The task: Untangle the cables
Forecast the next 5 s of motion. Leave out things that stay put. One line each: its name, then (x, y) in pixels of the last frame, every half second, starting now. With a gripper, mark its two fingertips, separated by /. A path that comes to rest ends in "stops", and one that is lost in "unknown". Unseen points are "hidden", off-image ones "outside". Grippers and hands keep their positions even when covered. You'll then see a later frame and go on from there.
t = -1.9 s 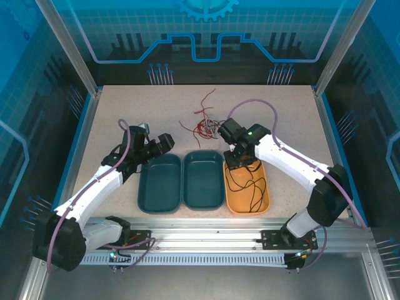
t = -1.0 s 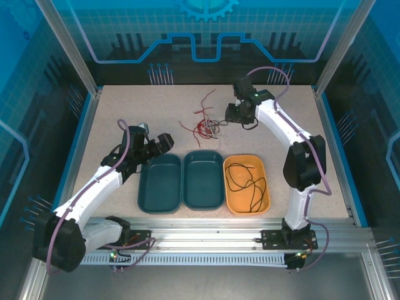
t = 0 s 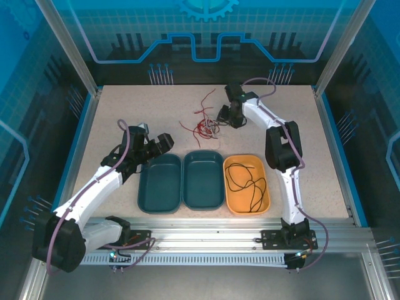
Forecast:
black cable: (214, 126) (213, 126) (212, 123) (209, 115) (201, 105) (200, 102) (194, 93) (208, 105) (226, 123) (244, 141) (249, 156)
robot's left gripper: (152, 150)/(170, 141) (152, 151)/(170, 142) (152, 151)/(169, 142) (152, 151)/(169, 142) (152, 151)/(170, 142) (152, 151)/(170, 142) (152, 151)/(170, 142) (153, 151)/(170, 141) (156, 148)/(174, 139) (159, 148)/(176, 139) (161, 147)/(177, 138)
robot's right gripper: (220, 121)/(229, 125) (220, 124)/(223, 126) (222, 118)/(222, 118) (215, 110)/(216, 110) (203, 92)/(204, 92) (201, 85)/(202, 85) (202, 69)/(202, 68) (209, 71)/(210, 71) (239, 90)/(239, 90) (256, 122)/(256, 122) (264, 142)/(264, 142)

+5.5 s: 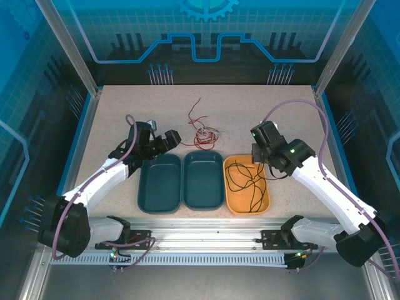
black cable: (253, 171) (250, 174) (249, 177) (249, 181) (247, 183) (246, 185) (246, 186) (246, 186) (245, 185) stops
robot's right gripper: (262, 150)/(263, 150) (260, 155)/(260, 155) (257, 164)/(258, 164) (254, 169)/(255, 169) (251, 169)/(252, 169) (248, 162)/(256, 162) (252, 183)/(260, 183) (251, 195)/(252, 195) (239, 188)/(240, 188) (235, 187)/(236, 187) (235, 179)/(240, 180)

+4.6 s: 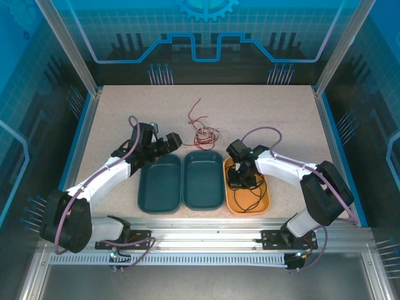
white cable: (208, 133) (208, 133) (208, 133) (208, 133) (208, 133) (208, 133) (208, 132) (207, 128) (203, 111) (197, 105) (196, 105)
white cable: (214, 133) (214, 133) (214, 133) (214, 133) (214, 133) (214, 133) (215, 133) (216, 130) (220, 115) (218, 114) (214, 120)
robot's left gripper: (162, 151)/(179, 141) (163, 148)/(179, 139) (162, 148)/(179, 139) (163, 144)/(180, 135) (175, 130)/(192, 121) (186, 132)/(201, 125) (196, 130)/(203, 126) (195, 120)/(195, 120) (181, 103)/(181, 103) (174, 99)/(174, 99) (187, 89)/(187, 89)
robot's right gripper: (235, 187)/(236, 187) (236, 179)/(242, 179) (240, 170)/(249, 170) (237, 153)/(247, 153) (222, 132)/(231, 131) (214, 131)/(223, 130) (213, 133)/(220, 133) (224, 124)/(225, 125) (229, 99)/(230, 99) (234, 93)/(235, 93) (229, 125)/(239, 126)

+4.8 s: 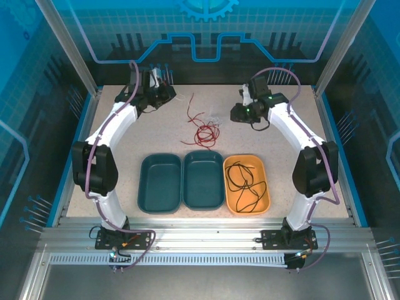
white cable: (193, 108) (199, 101) (202, 97) (200, 93) (198, 88) (182, 78) (157, 74) (154, 84) (184, 97) (208, 139) (221, 144)
robot's left gripper: (175, 93)/(175, 93) (193, 84)/(193, 84) (196, 81)/(196, 81) (192, 74)/(192, 74) (184, 66)/(184, 66) (154, 50)/(154, 50) (136, 43)/(136, 43) (141, 40)/(141, 40) (168, 60)/(168, 60) (208, 108)/(208, 108) (216, 119)/(216, 120)
robot's right gripper: (233, 117)/(239, 118) (210, 125)/(226, 124) (194, 122)/(214, 117) (212, 121)/(221, 121) (219, 124)/(223, 125) (222, 125)/(226, 126) (222, 125)/(226, 126) (220, 118)/(230, 119) (223, 111)/(244, 113) (237, 116)/(260, 119) (243, 122)/(266, 125)

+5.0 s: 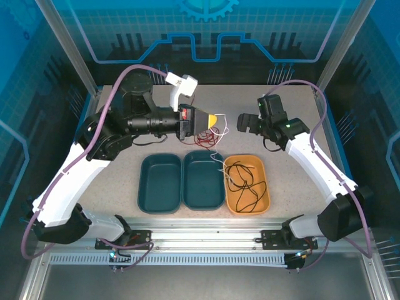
white cable: (221, 144) (216, 136) (208, 128) (188, 119) (173, 112) (193, 115) (200, 128) (195, 141) (201, 154) (207, 167) (210, 175)
robot's left gripper: (216, 119)/(216, 120) (208, 108)/(208, 109) (194, 80)/(194, 80) (157, 65)/(157, 65) (163, 66)/(163, 66) (185, 83)/(185, 83) (191, 92)/(191, 92) (198, 116)/(198, 116) (208, 143)/(208, 143) (212, 155)/(213, 155) (217, 161)/(220, 161)
robot's right gripper: (243, 122)/(266, 125) (243, 122)/(266, 126) (240, 125)/(263, 128) (236, 132)/(255, 134) (225, 148)/(241, 147) (232, 150)/(253, 148) (239, 144)/(260, 145) (239, 143)/(263, 144) (242, 142)/(265, 144) (232, 128)/(256, 128) (221, 110)/(238, 110)

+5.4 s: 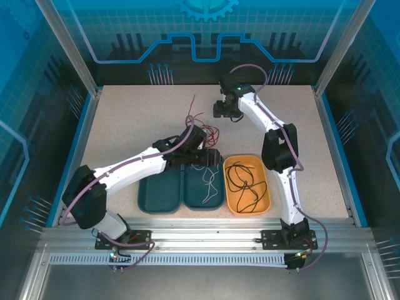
white cable: (212, 120) (212, 120) (212, 120) (212, 117) (213, 111) (211, 116) (208, 128) (207, 133) stops
robot's left gripper: (201, 158)/(216, 159) (170, 141)/(194, 140) (161, 145)/(184, 143) (159, 148)/(183, 145) (158, 149)/(181, 145) (162, 149)/(183, 144) (187, 131)/(199, 129) (196, 128)/(205, 129) (195, 134)/(204, 136) (197, 135)/(205, 137) (197, 129)/(198, 129)
robot's right gripper: (218, 115)/(229, 115) (215, 118)/(225, 118) (212, 120)/(218, 120) (216, 113)/(217, 113) (221, 105)/(222, 105) (222, 110)/(223, 110) (216, 125)/(218, 124) (214, 130)/(216, 130) (214, 131)/(216, 131) (212, 133)/(214, 133) (217, 135)/(219, 134)

